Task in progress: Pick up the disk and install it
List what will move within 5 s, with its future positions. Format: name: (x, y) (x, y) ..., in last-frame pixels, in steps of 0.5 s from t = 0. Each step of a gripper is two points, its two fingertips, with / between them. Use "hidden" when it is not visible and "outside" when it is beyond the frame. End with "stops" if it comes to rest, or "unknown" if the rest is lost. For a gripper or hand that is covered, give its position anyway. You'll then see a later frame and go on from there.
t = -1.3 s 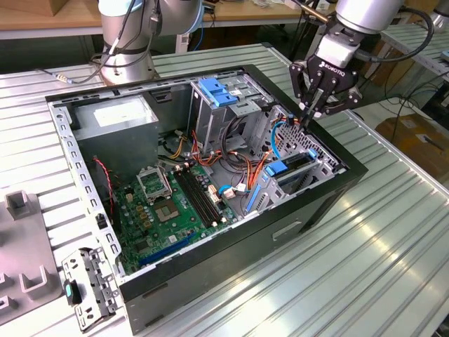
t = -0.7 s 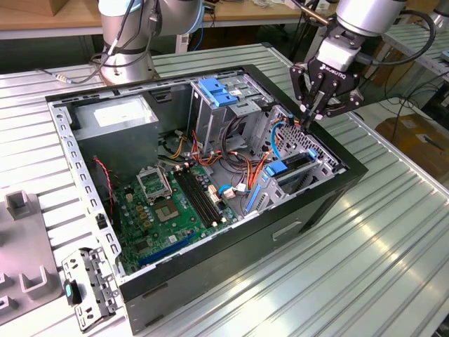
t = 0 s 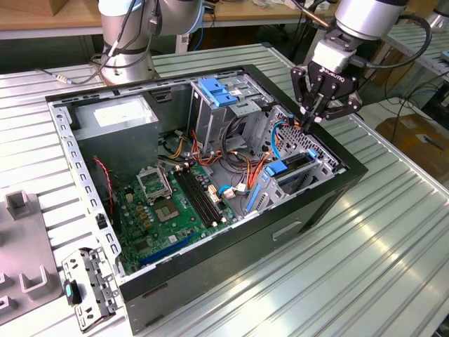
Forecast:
gripper: (305, 124)/(308, 126) (305, 124)/(307, 126) (305, 124)/(307, 126) (305, 124)/(307, 126) (307, 126)/(309, 128) (305, 129)/(308, 131) (304, 130)/(307, 133) (301, 132)/(304, 135) (301, 137)/(304, 139) stops

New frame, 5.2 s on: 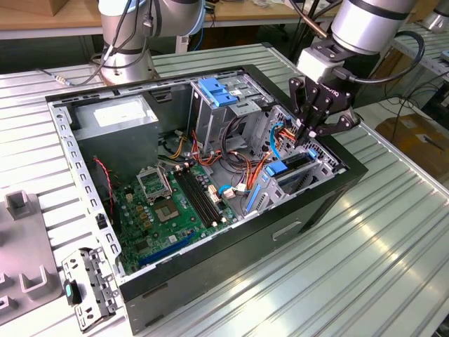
gripper: (301, 137)/(304, 140) (300, 139)/(303, 141) (302, 142)/(304, 145) (305, 145)/(307, 147) (303, 146)/(306, 149) (303, 147)/(305, 150) stops

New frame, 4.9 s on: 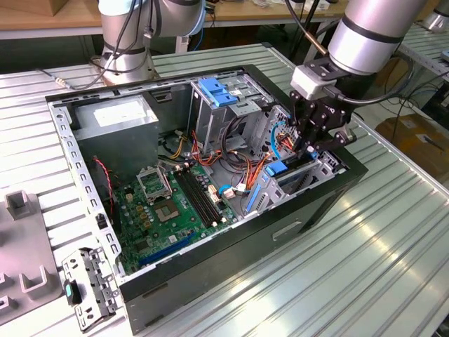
gripper: (300, 149)/(304, 154) (303, 142)/(309, 148) (306, 144)/(307, 144) (307, 144)/(307, 144) (307, 144)/(307, 144) (306, 144)/(306, 144) (304, 145)/(304, 145) stops

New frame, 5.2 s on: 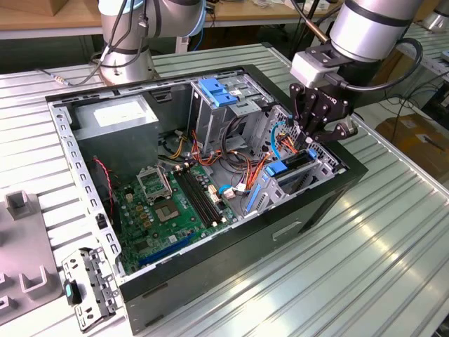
gripper: (303, 145)/(303, 145) (304, 142)/(305, 142) (307, 137)/(308, 137) (309, 133)/(310, 134) (307, 128)/(307, 129) (301, 122)/(301, 123) (298, 118)/(298, 118) (293, 113)/(293, 114) (292, 113)/(293, 114) (290, 115)/(291, 115) (293, 118)/(299, 121)

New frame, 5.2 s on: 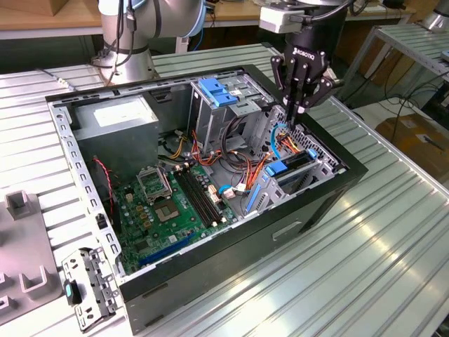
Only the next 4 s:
gripper: (291, 119)/(297, 123) (289, 121)/(295, 124) (289, 125)/(294, 128) (291, 126)/(293, 128) (291, 127)/(293, 128) (291, 129)/(294, 131) (293, 133)/(296, 135) (293, 136)/(296, 138) (293, 140)/(296, 141)

